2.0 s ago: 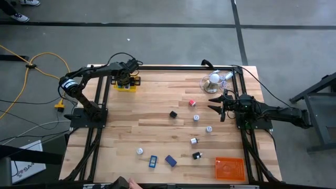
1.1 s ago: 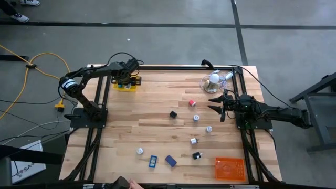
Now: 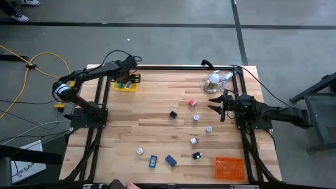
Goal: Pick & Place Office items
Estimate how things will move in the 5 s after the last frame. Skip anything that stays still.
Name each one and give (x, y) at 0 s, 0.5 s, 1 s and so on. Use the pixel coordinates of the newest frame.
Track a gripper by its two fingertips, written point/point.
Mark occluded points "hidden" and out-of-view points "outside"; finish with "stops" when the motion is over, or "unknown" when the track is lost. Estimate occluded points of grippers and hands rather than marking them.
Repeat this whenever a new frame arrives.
robot's left gripper: (125, 80)/(132, 80) (127, 78)/(133, 79) (137, 85)/(141, 89) (145, 96)/(147, 101) (157, 109)/(158, 117) (168, 126)/(167, 134) (167, 141)/(164, 149) (169, 149)/(165, 156) (170, 155)/(166, 162) stops

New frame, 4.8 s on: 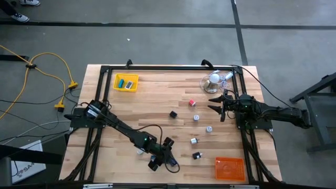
dark blue rectangular block: (171, 161) (171, 161) (172, 158) (174, 153) (175, 149) (173, 129) (164, 107) (152, 95) hidden hidden hidden
robot's left gripper: (173, 155)/(168, 162) (172, 155)/(168, 162) (172, 156)/(168, 162) (172, 156)/(169, 161) (174, 149)/(172, 154) (170, 125)/(170, 130) (162, 104)/(164, 108) (141, 89)/(144, 93) (127, 85)/(132, 86) (124, 82)/(129, 82) (126, 83)/(131, 84)

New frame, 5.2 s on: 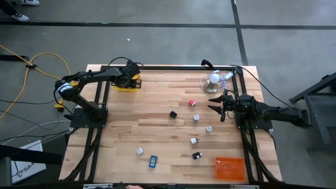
robot's left gripper: (127, 83)/(132, 84) (127, 84)/(132, 84) (127, 84)/(132, 84) (127, 84)/(132, 84) (126, 83)/(133, 84) (126, 82)/(133, 82) (125, 78)/(133, 79) (128, 78)/(136, 80) (133, 79)/(140, 83) (139, 84)/(144, 90) (145, 94)/(148, 102)

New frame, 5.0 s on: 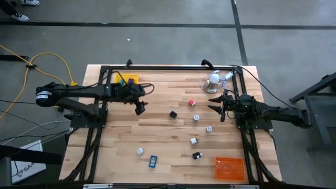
robot's left gripper: (145, 94)/(148, 102) (148, 106)/(151, 115) (155, 119)/(154, 128) (157, 137)/(153, 146) (152, 138)/(152, 146) (149, 143)/(151, 152) (152, 151)/(157, 158) (149, 156)/(156, 161) stops

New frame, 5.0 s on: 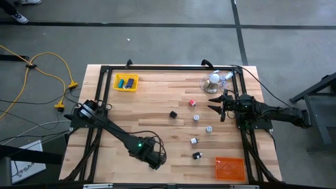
light blue box with label: hidden (153, 161) (153, 161) (153, 161) (153, 161) (152, 161) (152, 162) (152, 162) (153, 159) (150, 151) (146, 132)
robot's left gripper: (148, 156)/(156, 159) (150, 157)/(159, 159) (150, 157)/(158, 159) (150, 156)/(159, 159) (150, 156)/(159, 158) (151, 156)/(156, 157) (151, 156)/(156, 158) (151, 156)/(156, 158) (153, 154)/(158, 156) (151, 144)/(156, 146) (146, 124)/(151, 127)

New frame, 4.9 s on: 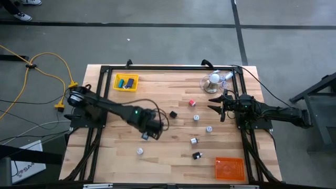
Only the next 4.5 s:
light blue box with label: (146, 134) (145, 114) (141, 96) (134, 85) (128, 79) (125, 79) (125, 81) stops
robot's left gripper: (146, 127)/(151, 130) (144, 108)/(149, 111) (140, 92)/(145, 93) (132, 80)/(137, 81) (124, 75)/(129, 76) (122, 75)/(127, 75) (124, 77)/(128, 78) (124, 78)/(128, 79) stops

